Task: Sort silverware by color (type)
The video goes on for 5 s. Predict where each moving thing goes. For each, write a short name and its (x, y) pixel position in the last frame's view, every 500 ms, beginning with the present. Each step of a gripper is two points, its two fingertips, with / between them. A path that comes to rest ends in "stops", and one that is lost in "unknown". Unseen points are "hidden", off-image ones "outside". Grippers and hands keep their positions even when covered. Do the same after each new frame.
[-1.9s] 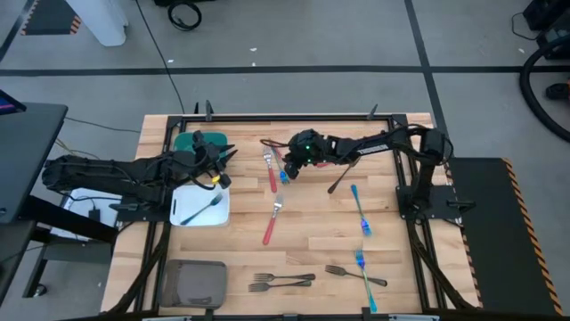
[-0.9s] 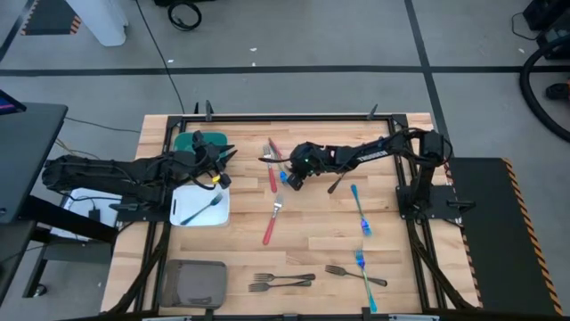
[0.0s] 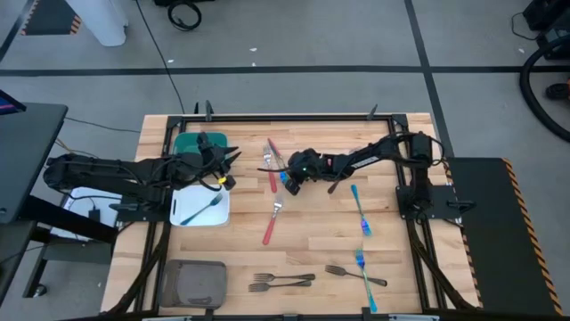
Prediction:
red-handled fork: (279, 157) (279, 156) (278, 148) (273, 149) (268, 170) (270, 189) (271, 189) (269, 183) (267, 180) stops
robot's left gripper: (239, 148)/(242, 152) (239, 147)/(242, 152) (239, 148)/(242, 152) (244, 154)/(247, 158) (265, 172)/(266, 177) (264, 180)/(263, 186) (260, 183)/(258, 189) (258, 180)/(256, 186) (260, 177)/(259, 183) stops
robot's right gripper: (287, 173)/(289, 169) (288, 170)/(289, 169) (287, 162)/(288, 162) (286, 162)/(286, 162) (287, 188)/(287, 188) (295, 209)/(295, 208) (293, 204)/(293, 203) (290, 200)/(290, 200) stops

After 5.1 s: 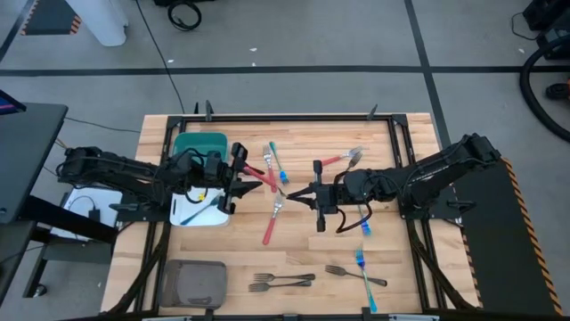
red-handled fork: (265, 180) (266, 178) (267, 177) (264, 168) (241, 152) hidden hidden hidden hidden (208, 162) (208, 162)
robot's left gripper: (264, 173)/(262, 183) (272, 168)/(271, 176) (273, 174)/(272, 177) (273, 165)/(273, 167) (252, 152)/(252, 154) (224, 144)/(225, 146) (211, 133)/(212, 135) (209, 134)/(211, 136) (201, 127)/(204, 130) (198, 125)/(202, 128) (216, 138)/(219, 141)
robot's right gripper: (286, 198)/(286, 197) (286, 196)/(286, 195) (287, 195)/(286, 192) (288, 186)/(289, 180) (291, 179)/(292, 173) (293, 168)/(294, 163) (303, 148)/(305, 144) (302, 136)/(304, 132) (300, 143)/(302, 138) stops

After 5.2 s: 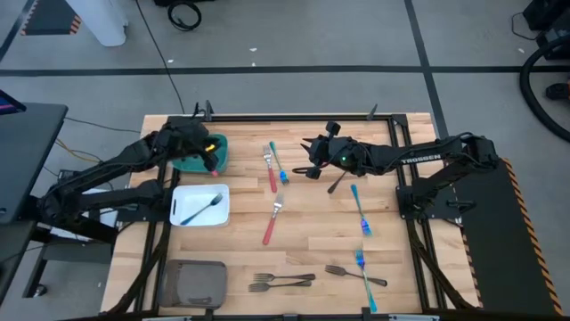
robot's left gripper: (221, 141)/(223, 144) (238, 153)/(240, 157) (252, 175)/(253, 180) (270, 196)/(270, 205) (273, 222)/(271, 231) (272, 245)/(271, 254) (286, 268)/(284, 277) (287, 280)/(286, 289) (286, 276)/(285, 284) (284, 268)/(283, 277) (283, 258)/(283, 266)
robot's right gripper: (301, 144)/(303, 140) (298, 149)/(300, 144) (292, 166)/(293, 162) (295, 171)/(296, 166) (297, 195)/(298, 190) (305, 217)/(305, 212) (314, 230)/(315, 226) (321, 242)/(322, 237) stops

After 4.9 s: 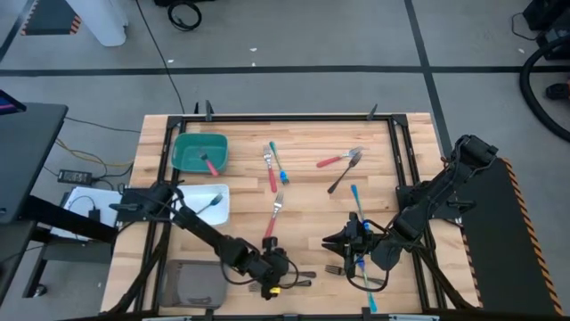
dark metal fork: (285, 275) (285, 267) (285, 259) (277, 259) (263, 265) (249, 271) (229, 274) (203, 276) (183, 278) (183, 279) (191, 281)
robot's left gripper: (283, 261)/(283, 269) (281, 248)/(282, 255) (281, 253)/(281, 254) (282, 261)/(282, 262) (277, 266)/(277, 267) (254, 269)/(254, 271) (218, 284)/(218, 286) (188, 289)/(188, 290) (186, 280)/(186, 281) (190, 278)/(190, 279) (190, 276)/(193, 282)

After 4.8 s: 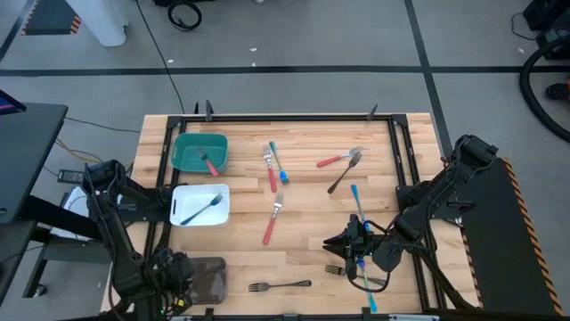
dark metal fork: (185, 279) (199, 283) hidden (198, 284) stops
robot's left gripper: (190, 279)/(191, 283) (196, 274)/(199, 280) (219, 273)/(220, 280) (239, 248)/(242, 254) (261, 223)/(264, 229) (275, 212)/(279, 217) (277, 205)/(282, 209) (276, 205)/(280, 209) (274, 207)/(278, 211) (276, 209)/(280, 213) (270, 208)/(275, 212)
robot's right gripper: (323, 247)/(324, 243) (323, 247)/(324, 243) (317, 234)/(318, 230) (309, 213)/(311, 208) (306, 190)/(308, 186) stops

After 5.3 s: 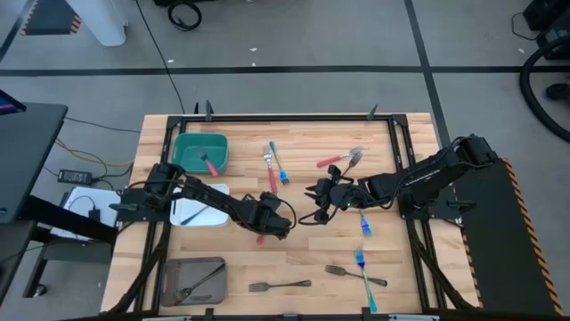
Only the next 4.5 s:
red-handled fork: (269, 219) (273, 217) (266, 218) (248, 202) hidden (200, 149) (198, 150) (198, 153) (199, 156) (201, 159)
robot's left gripper: (268, 211)/(272, 215) (269, 212)/(270, 213) (269, 214)/(270, 215) (261, 200)/(261, 200) (228, 160)/(228, 160) (209, 145)/(209, 145) (206, 145)/(206, 145) (202, 154)/(202, 154) (201, 145)/(202, 147) (196, 145)/(198, 149)

